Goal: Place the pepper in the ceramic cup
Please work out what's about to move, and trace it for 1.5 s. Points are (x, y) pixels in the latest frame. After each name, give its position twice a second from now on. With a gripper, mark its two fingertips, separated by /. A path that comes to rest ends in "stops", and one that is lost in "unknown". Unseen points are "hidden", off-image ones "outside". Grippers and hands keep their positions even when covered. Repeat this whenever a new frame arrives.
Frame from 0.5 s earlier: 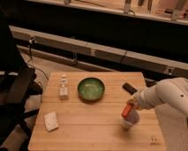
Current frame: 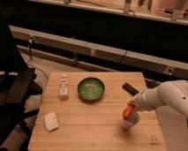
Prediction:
red pepper: (129, 112) (128, 112) (131, 112) (134, 112)
robot's right gripper: (132, 106)/(131, 105) (133, 108)/(129, 103) (141, 114)/(127, 98) (148, 116)/(133, 97)

